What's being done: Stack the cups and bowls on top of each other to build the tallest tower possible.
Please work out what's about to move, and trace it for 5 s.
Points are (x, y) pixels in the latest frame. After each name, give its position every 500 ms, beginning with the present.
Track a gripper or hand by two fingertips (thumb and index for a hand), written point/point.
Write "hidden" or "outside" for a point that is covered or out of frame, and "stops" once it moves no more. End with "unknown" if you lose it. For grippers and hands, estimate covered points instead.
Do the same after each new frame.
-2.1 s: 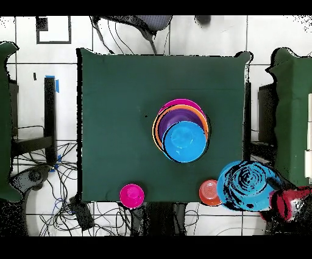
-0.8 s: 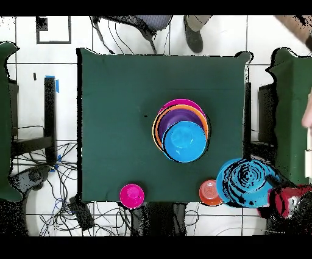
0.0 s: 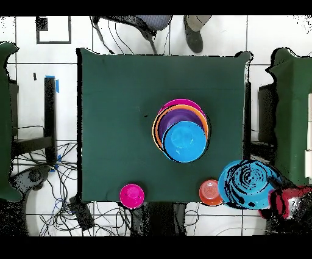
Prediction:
blue plastic bowl: (246, 185) (239, 183) (220, 180) (202, 180) (190, 182) (186, 184) (180, 180) (175, 173) (174, 162) (165, 139) (164, 125)
robot gripper: (269, 180)/(275, 175) (261, 177)/(268, 171) (242, 173)/(250, 168) (224, 172)/(233, 167) (213, 174)/(221, 170) (210, 177)/(218, 173) (205, 173)/(214, 170) (199, 167)/(209, 164) (198, 156)/(208, 154) (189, 134)/(198, 131) (188, 121)/(197, 118)
human hand: outside outside outside outside outside outside outside (162, 203)/(196, 235) (160, 201)/(195, 231) (166, 193)/(195, 201) (169, 184)/(194, 183)

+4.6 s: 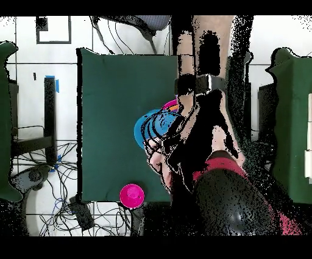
blue plastic bowl: (161, 131) (166, 123) (167, 121) (168, 118) (170, 114) (174, 115) (179, 136) (177, 137) (175, 137) (174, 137) (171, 137)
robot gripper: (185, 127)/(194, 124) (189, 118)/(198, 115) (190, 117)/(200, 114) (191, 113)/(201, 110) (193, 109)/(202, 106) (197, 112)/(207, 109) (202, 133)/(211, 131) (199, 133)/(209, 132) (198, 133)/(207, 132) (196, 133)/(206, 131) (194, 133)/(203, 132)
human hand: (169, 190)/(195, 189) (169, 182)/(193, 181) (170, 179)/(193, 179) (172, 180)/(195, 180) (172, 180)/(196, 180) (173, 172)/(205, 179) (172, 147)/(234, 179) outside outside outside outside

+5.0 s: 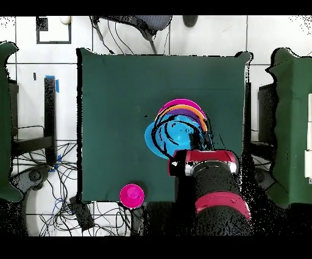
blue plastic bowl: (171, 137) (169, 138) (168, 137) (166, 137) (165, 135) (164, 135) (164, 136) (166, 140) (172, 146) (179, 164) (194, 178)
robot gripper: (194, 133)/(203, 132) (192, 134)/(201, 132) (190, 133)/(200, 131) (189, 132)/(198, 130) (186, 130)/(195, 128) (185, 130)/(194, 128) (185, 131)/(194, 129) (186, 135)/(195, 133) (191, 140)/(200, 138) (198, 155)/(206, 152) (214, 171)/(222, 166)

